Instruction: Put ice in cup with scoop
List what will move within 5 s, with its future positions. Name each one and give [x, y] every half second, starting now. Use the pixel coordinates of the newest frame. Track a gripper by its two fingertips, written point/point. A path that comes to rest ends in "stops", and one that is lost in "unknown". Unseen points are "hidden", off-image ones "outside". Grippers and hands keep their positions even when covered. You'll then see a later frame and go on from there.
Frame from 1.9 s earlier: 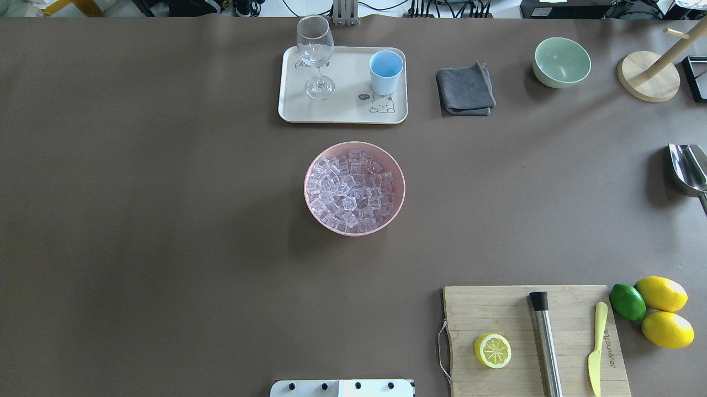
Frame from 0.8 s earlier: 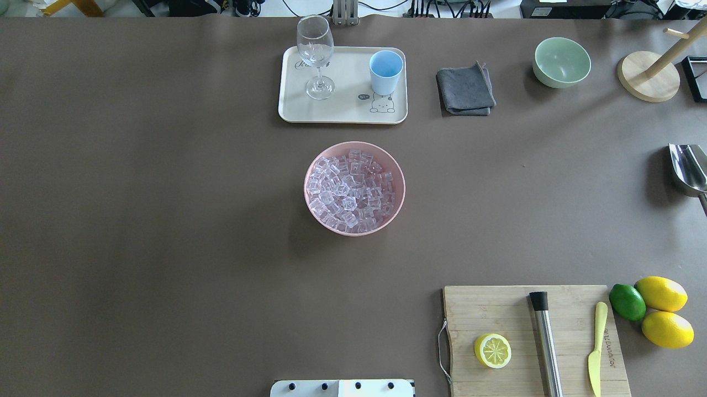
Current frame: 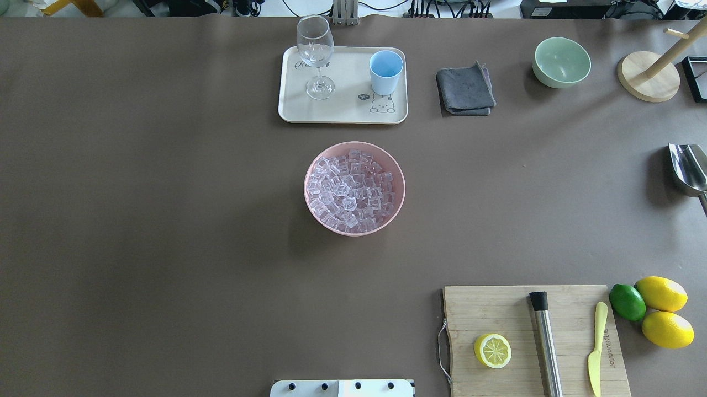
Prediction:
metal scoop: [693, 181] [693, 181] [693, 181] [693, 181] [693, 181] [693, 181] [692, 179] [692, 178] [675, 168] [643, 154] [613, 150]
robot's left gripper: outside outside outside/[27, 147] [87, 134]/[106, 164] [150, 150]/[159, 187] [209, 177]/[208, 216] [238, 186]/[234, 225] [262, 191]/[257, 230] [277, 193]/[272, 231] [287, 194]/[287, 232] [296, 193]/[297, 231]
robot's right gripper: outside outside outside [702, 213]/outside [695, 217]/outside [693, 222]/outside [698, 224]/outside [694, 222]/[704, 223] [683, 213]/[692, 212] [666, 200]/[672, 197] [654, 182]/[659, 175]

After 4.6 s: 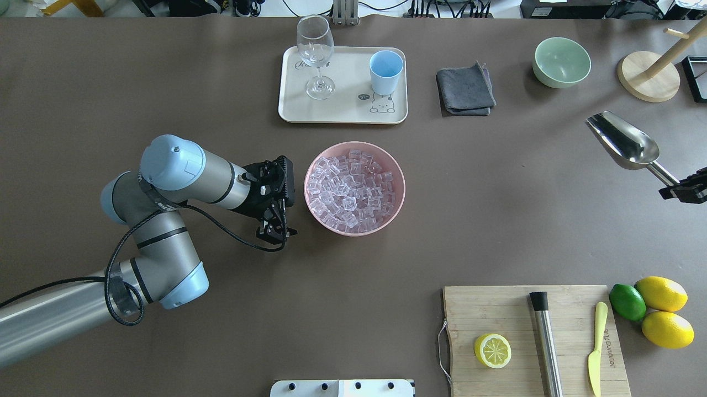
metal scoop: [634, 150] [605, 150] [576, 151] [546, 151] [496, 153] [446, 154] [434, 167] hidden [413, 173] [409, 180] [404, 186]
robot's left gripper: [292, 194]/[293, 232] [297, 191]/[299, 229] [302, 180]/[303, 217] [302, 183]/[303, 220] [303, 185]/[303, 222] [305, 185]/[305, 222] [306, 187]/[306, 224] stops
robot's right gripper: [661, 195]/[667, 190] [655, 181]/[660, 173] [660, 187]/[664, 178] [603, 179]/[606, 169] [532, 171]/[535, 160] [500, 169]/[503, 157] [486, 174]/[488, 163] [465, 174]/[466, 163] [455, 176]/[456, 165] [451, 185]/[451, 174] [443, 190]/[444, 179]

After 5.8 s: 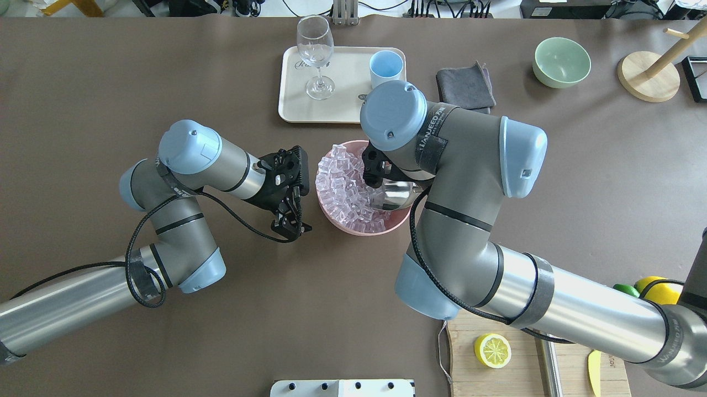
metal scoop: [400, 195] [397, 198] [394, 197] [392, 194] [390, 190] [387, 185] [385, 181] [383, 176] [382, 172] [386, 161] [404, 135]
small heap of clear ice cubes: [352, 190] [353, 191] [353, 190] [354, 185] [355, 181] [355, 177] [355, 172] [355, 168] [356, 164] [360, 152] [380, 123]
robot's left gripper: [306, 192]/[308, 229] [310, 193]/[312, 230] [318, 192]/[321, 230] [319, 192]/[322, 229] [319, 192]/[322, 229] [318, 192]/[322, 229] [317, 191]/[320, 229] [317, 192]/[320, 229] [314, 192]/[316, 229] [307, 194]/[310, 231] [300, 196]/[303, 233]
robot's right gripper: [449, 197]/[450, 187] [448, 204]/[450, 193] [440, 205]/[442, 195] [437, 206]/[439, 196] [434, 206]/[437, 196] [433, 205]/[436, 196] [432, 204]/[435, 195] [427, 203]/[431, 194] [426, 202]/[431, 193] [427, 198]/[432, 189] [442, 173]/[448, 165]

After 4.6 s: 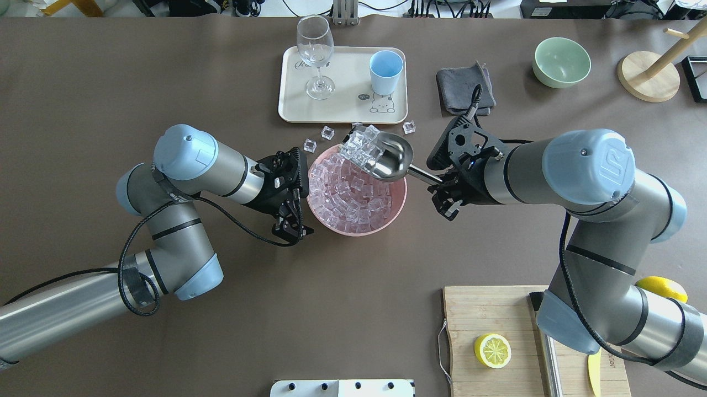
metal scoop: [388, 157] [410, 127] [425, 101] [433, 82] [426, 78] [420, 74] [422, 74] [426, 69] [426, 69] [474, 79] [565, 96]
small heap of clear ice cubes: [362, 147] [386, 114] [405, 88] [414, 69] [408, 66] [401, 62] [399, 66] [390, 65] stops
robot's left gripper: [307, 194]/[310, 232] [296, 196]/[298, 234] [266, 190]/[268, 226] [226, 171]/[239, 203] [162, 149]/[187, 171] [95, 132]/[124, 151] outside/[24, 117] outside outside outside outside
robot's right gripper: [430, 192]/[435, 183] [446, 166]/[453, 159] [461, 139]/[468, 133] [459, 117]/[467, 112] [455, 106]/[463, 101] [444, 104]/[452, 98] [447, 101]/[455, 95] [453, 93]/[460, 87] [451, 91]/[459, 85] [483, 89]/[490, 84] [588, 117]/[598, 114]

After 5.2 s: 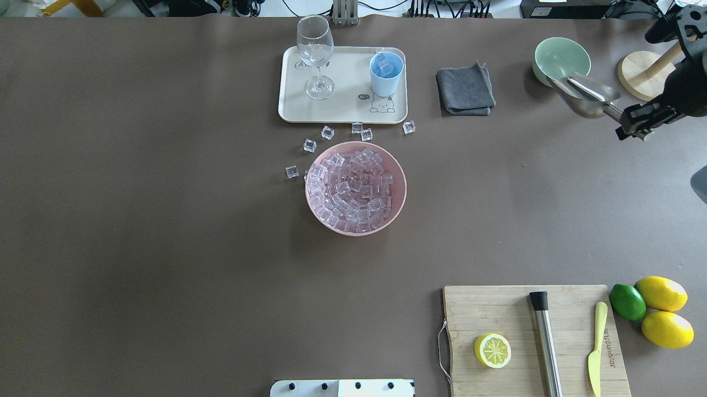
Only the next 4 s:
metal scoop: [594, 101] [644, 140] [677, 166] [685, 176] [681, 184] stops
robot's right gripper: [616, 136]/[627, 133] [673, 183]/[683, 181] [697, 206]/outside [703, 212]/outside [703, 216]/outside [695, 217]/outside outside outside outside

